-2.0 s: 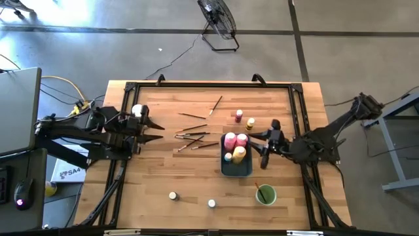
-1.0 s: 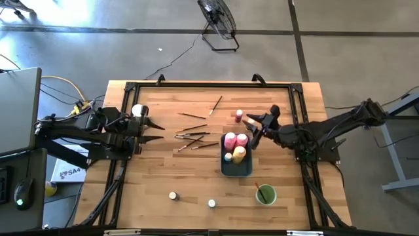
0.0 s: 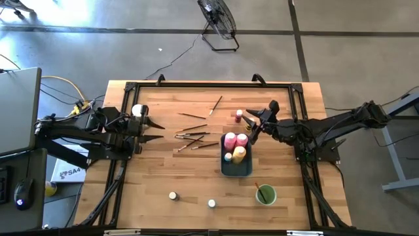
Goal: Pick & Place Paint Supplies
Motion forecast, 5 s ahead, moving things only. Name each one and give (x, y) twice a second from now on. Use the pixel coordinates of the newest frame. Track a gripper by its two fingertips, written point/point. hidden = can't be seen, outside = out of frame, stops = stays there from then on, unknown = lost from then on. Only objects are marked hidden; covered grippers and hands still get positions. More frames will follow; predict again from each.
robot's left gripper: (166, 128)/(165, 136) (168, 107)/(171, 114) (171, 94)/(174, 100) (182, 87)/(184, 92) (191, 81)/(193, 85) (200, 86)/(203, 89) (204, 93)/(207, 96) (211, 91)/(213, 95) (208, 99)/(210, 103) (210, 109)/(213, 112) (207, 108)/(210, 111)
robot's right gripper: (242, 116)/(245, 111) (243, 124)/(245, 117) (244, 125)/(245, 119) (243, 129)/(245, 122) stops

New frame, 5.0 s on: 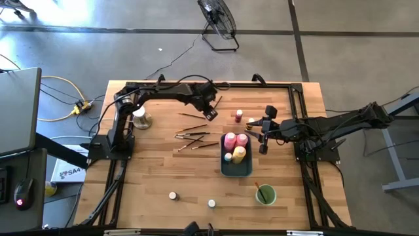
thin dark paintbrush: (215, 106) (215, 106) (215, 106) (215, 106) (217, 107) (219, 107) (217, 106) (215, 106) (213, 107) (212, 117) (217, 118)
robot's left gripper: (207, 108)/(210, 111) (207, 112)/(210, 115) (207, 111)/(211, 115) (208, 112)/(211, 116) (209, 114)/(210, 115) (207, 116)/(207, 116) (206, 100)/(206, 101) (204, 96)/(204, 96) (197, 109)/(197, 109) (196, 122)/(196, 122) (200, 122)/(200, 122)
robot's right gripper: (245, 130)/(246, 124) (245, 131)/(246, 125) (245, 131)/(246, 125) (245, 131)/(246, 125) (245, 131)/(246, 125) (245, 130)/(246, 124) (244, 129)/(246, 123) (244, 130)/(246, 123) (232, 135)/(233, 129) (219, 131)/(220, 125) (216, 128)/(217, 122)

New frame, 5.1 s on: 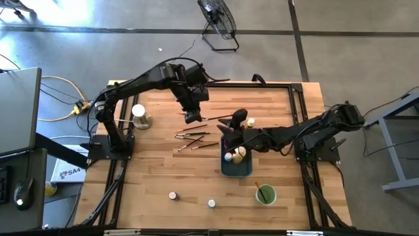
thin dark paintbrush: (219, 117) (218, 117) (218, 117) (218, 118) (218, 118) (219, 117) (223, 118) (244, 125) (264, 132) (263, 138) (261, 144)
robot's left gripper: (201, 121)/(201, 121) (200, 121)/(200, 121) (199, 122)/(199, 122) (199, 122)/(199, 122) (199, 122)/(199, 122) (200, 120)/(200, 122) (199, 99)/(199, 102) (205, 86)/(205, 90) (217, 109)/(217, 109) (232, 132)/(232, 132) (234, 141)/(234, 141)
robot's right gripper: (218, 125)/(219, 120) (217, 129)/(217, 125) (217, 122)/(218, 118) (218, 117)/(219, 115) (219, 117)/(219, 117) (219, 117)/(219, 117) (224, 114)/(224, 114) (248, 115)/(248, 115) (266, 134)/(266, 133) (270, 144)/(270, 144) (266, 154)/(266, 154)

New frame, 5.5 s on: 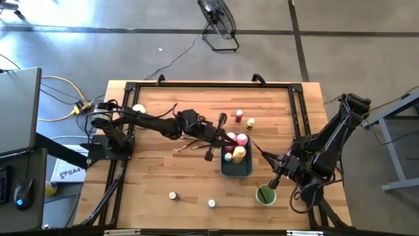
thin dark paintbrush: (260, 150) (256, 153) (253, 152) (251, 151) (251, 152) (251, 153) stops
robot's left gripper: (239, 146)/(239, 146) (247, 148)/(245, 152) (250, 147)/(247, 154) (249, 151)/(246, 158) (253, 153)/(249, 159) (251, 155)/(251, 156) stops
robot's right gripper: (263, 153)/(263, 153) (261, 156)/(261, 156) (257, 156)/(257, 156) (255, 155)/(255, 155) (255, 155)/(255, 155) (255, 155)/(255, 155) (254, 158)/(256, 155) (249, 162)/(251, 155) (249, 159)/(250, 153) (245, 157)/(246, 153) (245, 157)/(245, 156)

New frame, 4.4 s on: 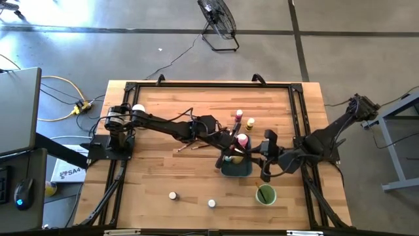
thin dark paintbrush: (251, 156) (252, 156) (250, 155) (263, 156) (268, 165) (266, 180) (264, 188) stops
robot's left gripper: (250, 157)/(250, 158) (250, 157)/(250, 157) (249, 152)/(247, 154) (239, 137)/(238, 139) (230, 135)/(230, 135) (230, 131)/(230, 131) (230, 131)/(230, 131) (229, 131)/(229, 131) (230, 131)/(230, 131) (230, 131)/(230, 131) (225, 126)/(225, 126)
robot's right gripper: (246, 157)/(247, 152) (245, 157)/(245, 156) (245, 156)/(245, 156) (257, 153)/(257, 153) (270, 165)/(270, 165) (264, 179)/(264, 178) (264, 187)/(264, 187) (263, 191)/(263, 190) (261, 194)/(261, 192) (259, 196)/(260, 189) (265, 190)/(266, 181)

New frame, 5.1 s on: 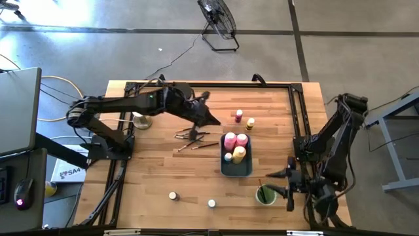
robot's left gripper: (220, 125)/(220, 125) (202, 125)/(202, 125) (188, 127)/(188, 127) (186, 127)/(186, 127) (183, 108)/(183, 108) (179, 102)/(179, 103) (180, 105)/(180, 105) (173, 97)/(173, 97) (175, 99)/(175, 99) (176, 111)/(176, 111) (177, 109)/(177, 110)
robot's right gripper: (266, 184)/(266, 176) (255, 169)/(257, 162) (245, 158)/(246, 151) (239, 145)/(240, 139) (240, 145)/(241, 138) (239, 141)/(241, 134) (240, 144)/(241, 137) (240, 144)/(241, 137) (239, 140)/(241, 133) stops

